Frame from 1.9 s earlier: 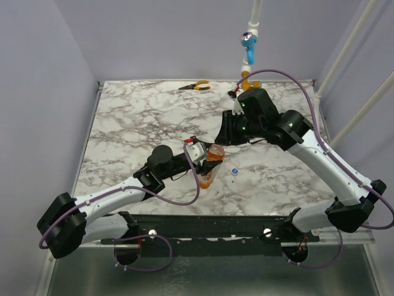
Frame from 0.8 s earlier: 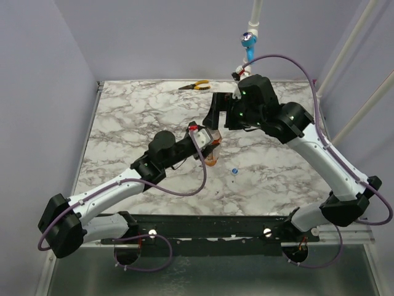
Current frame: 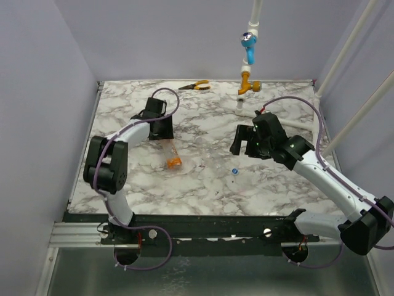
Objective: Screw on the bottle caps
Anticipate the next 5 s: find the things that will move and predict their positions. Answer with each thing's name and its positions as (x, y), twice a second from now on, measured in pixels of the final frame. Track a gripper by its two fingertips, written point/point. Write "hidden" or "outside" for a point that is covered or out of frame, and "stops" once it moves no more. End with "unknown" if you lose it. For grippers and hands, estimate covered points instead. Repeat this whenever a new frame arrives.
orange-labelled bottle: (171, 151) (162, 148) stops
clear plastic bottle: (209, 155) (209, 155) (209, 155) (209, 155) (209, 155) (205, 121) (203, 113) (202, 114) (200, 115) (197, 124) (197, 125)
robot's left gripper: (162, 138)/(173, 137) (157, 136)/(176, 134) (152, 132)/(171, 130) (146, 112)/(166, 106) (161, 137)/(177, 126) (179, 123)/(189, 112) (182, 112)/(188, 111) (188, 110)/(187, 116) (194, 114)/(191, 123) (205, 118)/(207, 126) (206, 118)/(209, 123)
robot's right gripper: (232, 148)/(253, 151) (225, 151)/(245, 152) (213, 153)/(233, 150) (201, 161)/(220, 154) (212, 165)/(222, 161) (206, 135)/(215, 131) (201, 137)/(205, 132) (202, 139)/(205, 134) (199, 140)/(203, 136) (194, 146)/(199, 141) (193, 145)/(199, 141)

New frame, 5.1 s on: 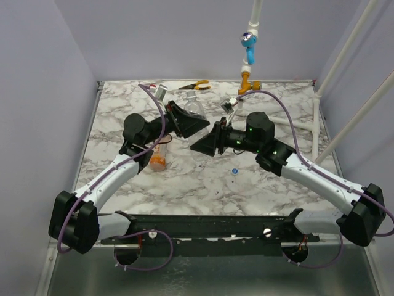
clear plastic bottle: (198, 125) (198, 124) (196, 142) (195, 160) (197, 167) (198, 170) (200, 172) (203, 174) stops
robot's left gripper: (206, 118)/(209, 122) (205, 118)/(210, 124) (196, 132)/(204, 142) (200, 153)/(207, 165) (204, 162)/(210, 176) (204, 162)/(210, 176) (206, 163)/(211, 178) (210, 169)/(213, 184) (211, 172)/(213, 187) (211, 170)/(213, 185) (212, 167)/(214, 182)
robot's right gripper: (193, 144)/(198, 140) (204, 145)/(220, 142) (233, 174)/(251, 176) (231, 172)/(243, 173) (231, 170)/(238, 170) (232, 169)/(238, 170) (233, 150)/(239, 151) (231, 139)/(237, 139) (228, 142)/(233, 141) (223, 151)/(228, 150) (222, 158)/(227, 157)

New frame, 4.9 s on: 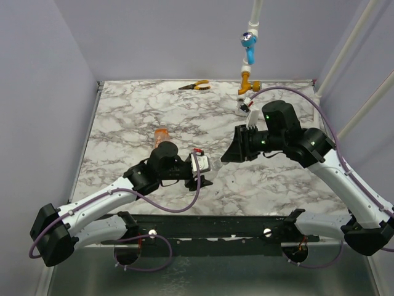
clear plastic bottle: (205, 173) (206, 171) (206, 170) (206, 169) (206, 169) (206, 166) (205, 164) (206, 160) (207, 159) (210, 160) (210, 163)
robot's left gripper: (211, 168)/(213, 183) (213, 166)/(215, 181) (213, 166)/(215, 181) (214, 167)/(216, 181) (213, 165)/(216, 180) (209, 158)/(212, 173) (204, 153)/(209, 166) (204, 145)/(211, 157) (210, 142)/(218, 155) (217, 148)/(225, 161) (217, 151)/(224, 165)
robot's right gripper: (223, 158)/(227, 156) (222, 159)/(226, 158) (221, 161)/(226, 159) (222, 161)/(226, 160) (221, 161)/(226, 159) (217, 158)/(222, 157) (213, 156)/(219, 157) (209, 147)/(217, 150) (204, 142)/(219, 147) (204, 133)/(225, 140) (220, 133)/(241, 131)

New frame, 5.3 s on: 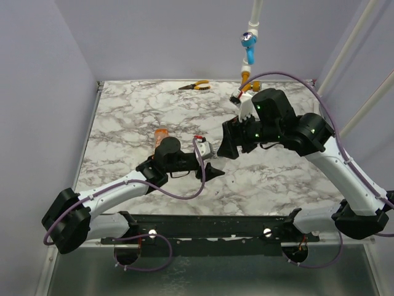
clear plastic bottle: (210, 165) (211, 169) (211, 169) (210, 166) (207, 160) (204, 157) (203, 155) (203, 153) (203, 152) (205, 154) (207, 159)
robot's left gripper: (222, 158)/(225, 172) (221, 165)/(223, 179) (220, 165)/(222, 179) (216, 159)/(220, 172) (209, 149)/(217, 161) (205, 145)/(214, 156) (201, 142)/(212, 152) (202, 138)/(214, 147) (206, 140)/(217, 150) (210, 142)/(220, 153) (213, 146)/(221, 158)
robot's right gripper: (218, 152)/(232, 143) (215, 160)/(225, 151) (218, 158)/(225, 153) (217, 152)/(223, 150) (218, 146)/(224, 146) (212, 142)/(218, 143) (208, 138)/(214, 140) (202, 133)/(211, 136) (196, 131)/(214, 136) (199, 130)/(221, 136) (209, 135)/(231, 134)

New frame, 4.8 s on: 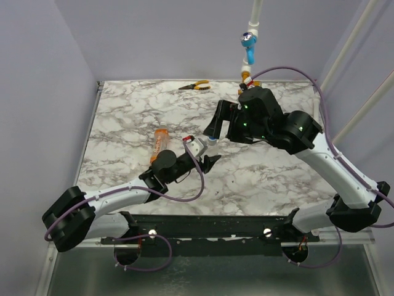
clear plastic bottle: (207, 155) (207, 165) (210, 173) (210, 175) (209, 176) (210, 175) (209, 170) (208, 163) (207, 156) (209, 154) (210, 160)
blue bottle cap: (212, 138) hidden (217, 154) hidden hidden (216, 153) hidden hidden hidden (217, 132) (217, 138)
robot's left gripper: (212, 143)/(221, 155) (218, 155)/(223, 169) (220, 166)/(222, 180) (220, 168)/(222, 182) (220, 170)/(221, 184) (221, 170)/(222, 183) (221, 169)/(223, 181) (217, 159)/(222, 170) (209, 147)/(218, 156) (212, 139)/(222, 149) (219, 148)/(226, 161)
robot's right gripper: (206, 131)/(228, 135) (212, 149)/(226, 142) (216, 159)/(227, 150) (214, 161)/(223, 153) (216, 162)/(221, 157) (215, 159)/(220, 155) (214, 155)/(218, 152) (212, 148)/(218, 146) (210, 138)/(217, 138) (205, 133)/(227, 134) (211, 140)/(231, 134)

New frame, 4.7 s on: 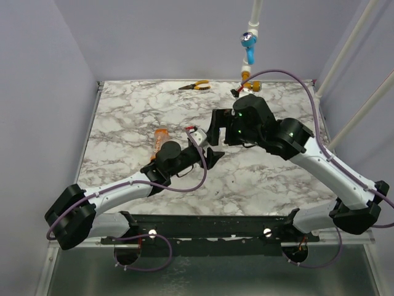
clear plastic bottle: (210, 153) (210, 165) (210, 175) (210, 177) (210, 178) (209, 179) (208, 184) (206, 188) (204, 187) (202, 180) (200, 166)
blue bottle cap: (217, 132) (216, 143) (215, 153) (215, 156) (214, 156) (214, 157) (214, 160) (213, 162) (212, 161) hidden hidden
robot's left gripper: (215, 141)/(224, 152) (221, 156)/(225, 169) (222, 169)/(222, 183) (222, 171)/(221, 186) (222, 172)/(221, 187) (222, 173)/(221, 187) (221, 179)/(219, 193) (220, 184)/(215, 198) (217, 183)/(214, 195) (213, 170)/(216, 182) (203, 158)/(212, 170)
robot's right gripper: (206, 135)/(229, 134) (213, 148)/(231, 138) (215, 161)/(225, 149) (210, 163)/(217, 154) (210, 162)/(215, 155) (212, 158)/(215, 154) (211, 162)/(214, 157) (210, 166)/(212, 161) (210, 162)/(213, 157) (209, 155)/(214, 152) (207, 149)/(213, 147)

